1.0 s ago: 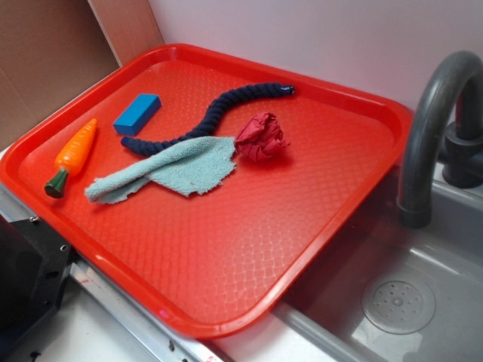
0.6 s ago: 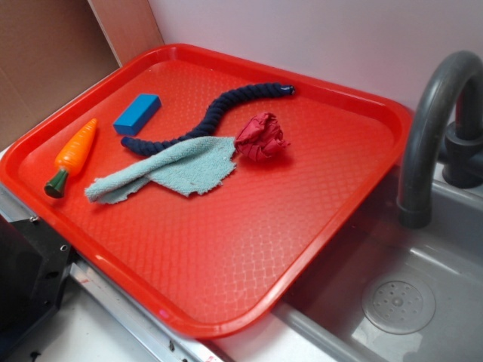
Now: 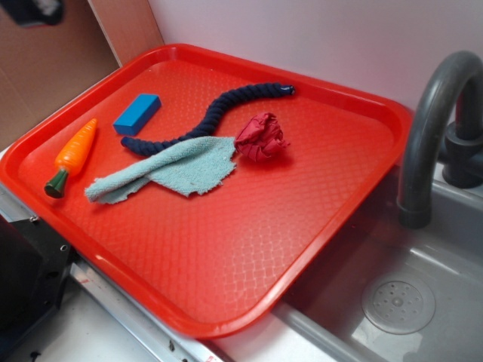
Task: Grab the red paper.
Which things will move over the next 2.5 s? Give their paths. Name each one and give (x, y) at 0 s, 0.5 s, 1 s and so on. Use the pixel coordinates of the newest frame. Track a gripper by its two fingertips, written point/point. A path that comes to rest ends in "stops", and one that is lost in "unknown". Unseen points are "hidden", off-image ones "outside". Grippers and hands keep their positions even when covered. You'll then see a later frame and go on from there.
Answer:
crumpled red paper: (260, 138) (260, 138) (260, 138) (257, 138) (243, 139) (241, 143)
robot's right gripper: (1, 30)/(56, 25) (112, 51)/(157, 53) (201, 78)/(247, 85) (245, 115)/(291, 128) (239, 135)/(280, 149) (235, 143)/(268, 154)

